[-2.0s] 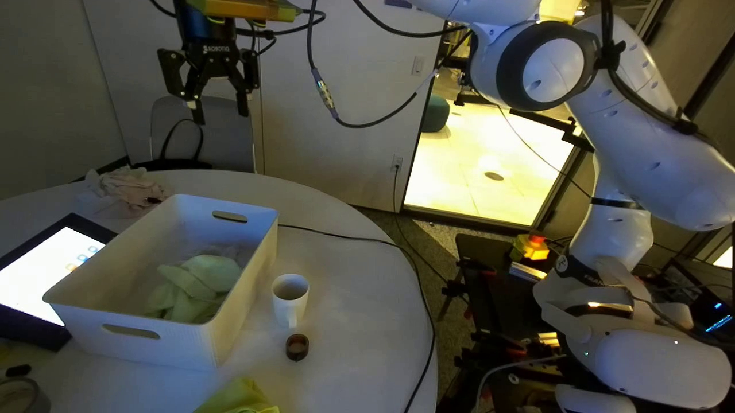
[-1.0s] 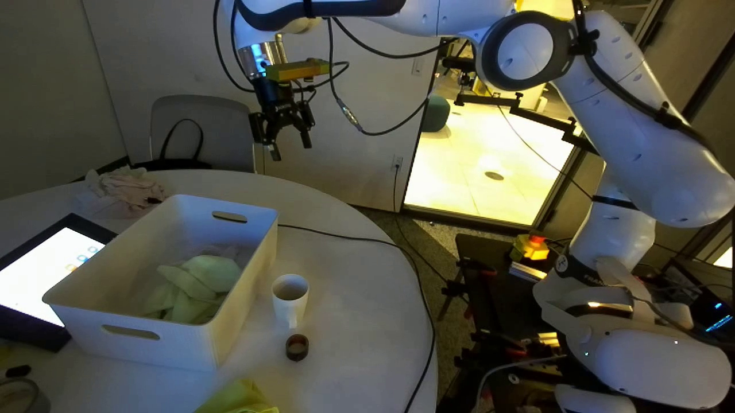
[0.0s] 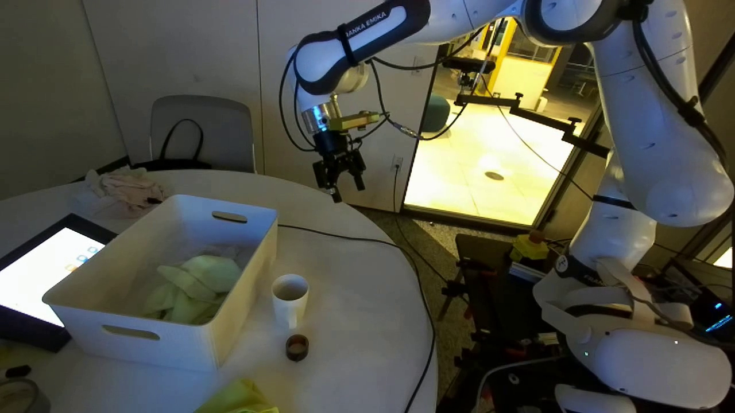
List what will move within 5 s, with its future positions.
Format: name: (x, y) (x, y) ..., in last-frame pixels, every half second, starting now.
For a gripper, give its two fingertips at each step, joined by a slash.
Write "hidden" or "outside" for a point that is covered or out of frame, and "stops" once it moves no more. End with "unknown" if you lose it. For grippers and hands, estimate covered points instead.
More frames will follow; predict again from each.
gripper: (362, 190)/(340, 201) (390, 225)/(374, 242) (402, 259)/(389, 280) (381, 281)/(366, 303) (359, 298)/(343, 322) (340, 320)/(320, 346) (325, 332)/(301, 359) (326, 326)/(300, 352) stops

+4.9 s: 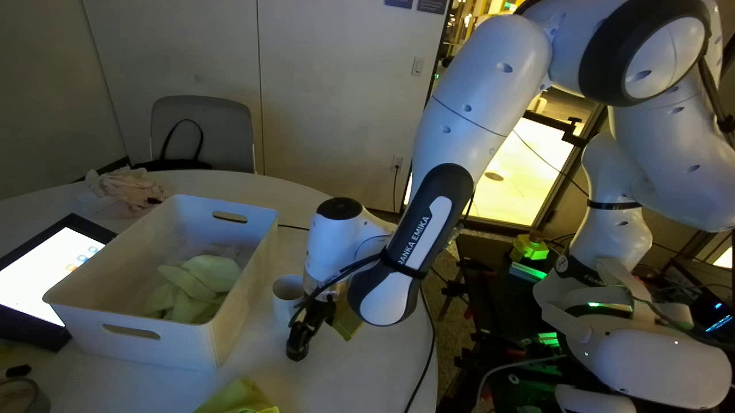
small brown tape roll: (297, 346) (297, 346) (297, 346) (297, 346) (297, 346) (299, 341) (304, 329) (314, 309) (324, 289) (326, 275) (312, 270)
gripper: (328, 324)/(303, 352) (328, 321)/(302, 347) (323, 319)/(296, 344) (323, 316)/(296, 340) (324, 318)/(297, 342) (326, 318)/(302, 339) (318, 320)/(309, 327) (323, 313)/(321, 315) (339, 289)/(336, 291) (335, 265)/(332, 267) (320, 259)/(318, 262)

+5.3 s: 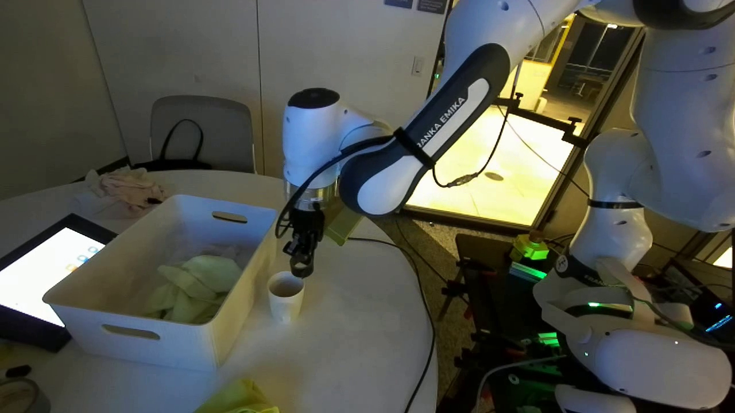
small brown tape roll: (302, 267) (296, 273) (291, 279) (286, 283) hidden hidden hidden hidden hidden hidden hidden
gripper: (308, 259)/(306, 262) (296, 264)/(294, 267) (293, 271)/(291, 274) (291, 268)/(286, 275) (294, 257)/(276, 280) (299, 279)/(283, 312) (312, 321)/(301, 363) (312, 367)/outside (304, 404)/outside outside outside

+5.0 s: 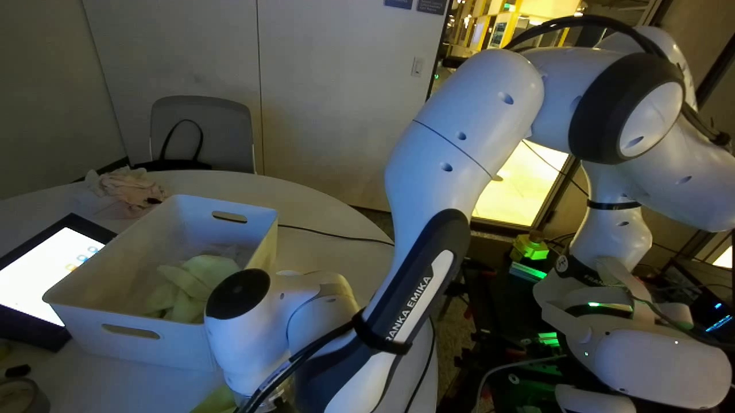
yellow cloth: (237, 407) (265, 400) (300, 384) (332, 365) (336, 346) (338, 349) (338, 349) (338, 349) (336, 350) (319, 349) (286, 348)
gripper: outside (296, 406)/(294, 411) (332, 373)/(331, 377) (355, 344)/(353, 348) (355, 324)/(353, 327) (357, 300)/(343, 317) (346, 293)/(323, 317) (339, 308)/(316, 332) (325, 320)/(310, 335) (302, 334)/(300, 336) (267, 321)/(265, 323)

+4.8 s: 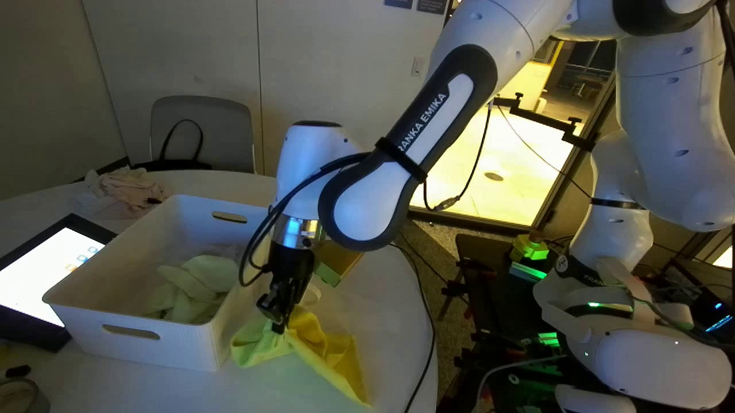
yellow cloth: (305, 349) (256, 348) (255, 321) (258, 292) (256, 264) (245, 237) (219, 215) (187, 194) (200, 242) (207, 268) (207, 279)
gripper: (281, 329)/(279, 330) (249, 294)/(247, 296) (233, 225)/(230, 226) (251, 205)/(248, 206) (253, 191)/(251, 191) (240, 150)/(237, 150) (214, 98)/(210, 97) (176, 86)/(172, 85) (183, 115)/(170, 115) (220, 118)/(181, 122) (241, 130)/(197, 140)

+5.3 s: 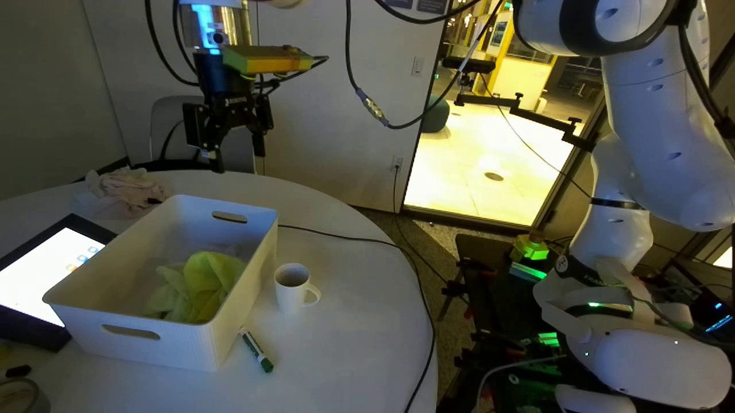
gripper: (259, 155)/(221, 170) (299, 210)/(271, 233) (325, 250)/(305, 279) (312, 293)/(291, 329) (298, 325)/(274, 365) (289, 334)/(266, 374) (280, 345)/(257, 387) (270, 350)/(246, 394) stops

